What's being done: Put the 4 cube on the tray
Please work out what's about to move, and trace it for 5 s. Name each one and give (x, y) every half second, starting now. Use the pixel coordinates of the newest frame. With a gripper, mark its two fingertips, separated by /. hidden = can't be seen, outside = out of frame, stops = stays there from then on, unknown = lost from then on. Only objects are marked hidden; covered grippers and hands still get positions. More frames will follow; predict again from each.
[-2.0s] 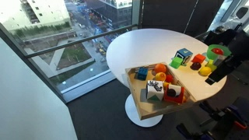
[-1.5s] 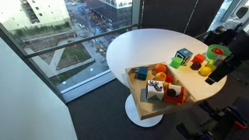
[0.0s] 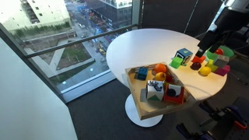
gripper: (211, 53)/(198, 57) (205, 53)/(193, 57) (204, 50)/(191, 54) (204, 51)/(191, 54) (205, 51)/(192, 55) (206, 51)/(193, 53) (201, 51)/(189, 53) (198, 50)/(186, 53) (197, 50)/(185, 52) (196, 51)/(184, 54) (195, 52)/(183, 55)

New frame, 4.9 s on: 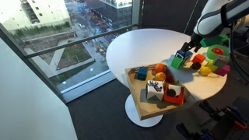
blue cube with number 4: (184, 56) (184, 57) (183, 55) (183, 53) (181, 51) (177, 49) (172, 48) (167, 54) (165, 58) (164, 59) (162, 61)
gripper: (195, 52)/(184, 55) (194, 54)/(183, 57) (192, 55)/(184, 57) (190, 55)/(187, 56) (187, 48)/(185, 49) (184, 43)/(182, 44) (178, 47)/(176, 47) (173, 53)/(171, 53) (170, 58)/(168, 59) stops

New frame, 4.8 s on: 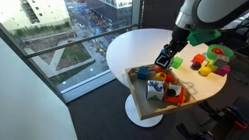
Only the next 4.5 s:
blue cube with number 4: (164, 60) (158, 62) (153, 64) (150, 67) (148, 70) stops
gripper: (170, 59)/(168, 59) (166, 61)/(164, 62) (159, 63)/(157, 64) (155, 67)/(153, 68) (156, 68)/(151, 72) (161, 65)/(150, 73) (168, 64)/(157, 70) (181, 64)/(170, 70) (195, 59)/(183, 66) unknown

